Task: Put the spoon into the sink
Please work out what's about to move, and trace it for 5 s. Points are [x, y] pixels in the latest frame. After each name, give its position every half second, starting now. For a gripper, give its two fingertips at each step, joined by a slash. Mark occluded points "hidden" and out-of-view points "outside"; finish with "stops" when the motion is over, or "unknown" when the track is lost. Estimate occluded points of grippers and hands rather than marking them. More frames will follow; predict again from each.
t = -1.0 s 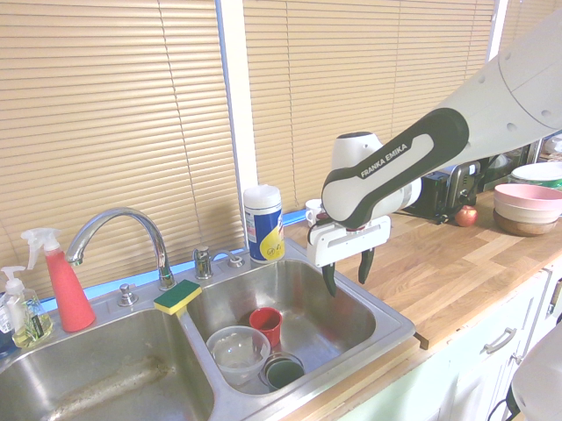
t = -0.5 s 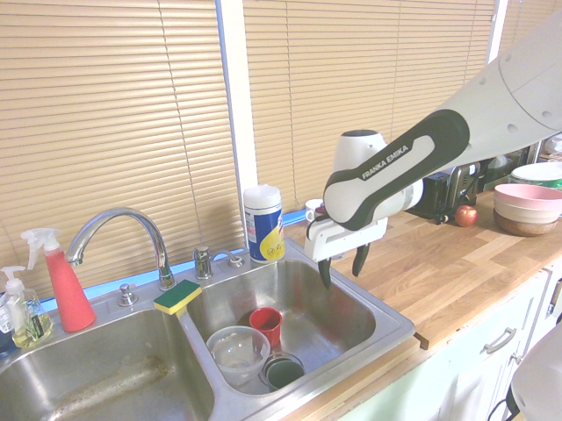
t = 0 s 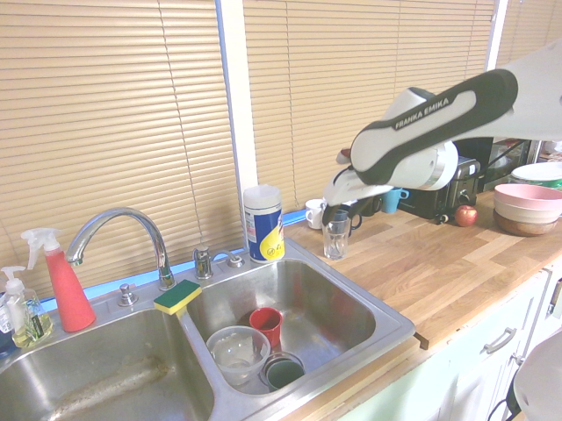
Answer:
metal spoon with white handle: [331, 229] [331, 229] [331, 229] [331, 229] [331, 230] [331, 227] [332, 203] [331, 186] [303, 257] [322, 298] [325, 314]
robot gripper: [324, 225]/[350, 218] [313, 203]/[337, 199] [313, 210]/[336, 205] [315, 216]/[336, 209] [318, 213]/[330, 209] [321, 206]/[326, 205] [324, 181]/[329, 180] [324, 163]/[329, 161] [288, 235]/[292, 233] [303, 275]/[307, 272] [304, 292]/[308, 289]

